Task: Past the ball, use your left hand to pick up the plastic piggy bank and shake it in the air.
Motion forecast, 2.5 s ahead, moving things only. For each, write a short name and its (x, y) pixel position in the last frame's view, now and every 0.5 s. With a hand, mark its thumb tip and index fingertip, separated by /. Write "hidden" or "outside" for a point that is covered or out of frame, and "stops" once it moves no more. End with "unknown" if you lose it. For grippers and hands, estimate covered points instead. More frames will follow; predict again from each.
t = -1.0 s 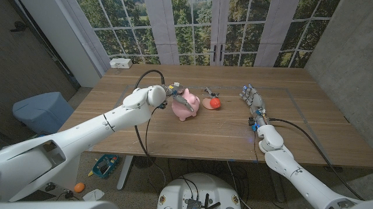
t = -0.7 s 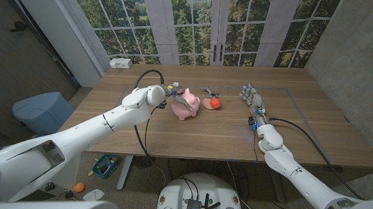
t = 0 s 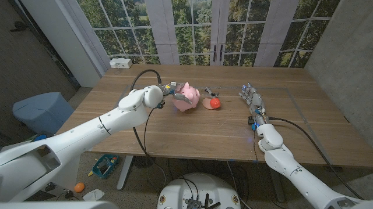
left robot hand: (192, 103)/(186, 87) (191, 102)/(188, 84) (194, 94)/(185, 75) (191, 81)/(181, 68) (182, 71)/(175, 64) (174, 69)/(170, 63)

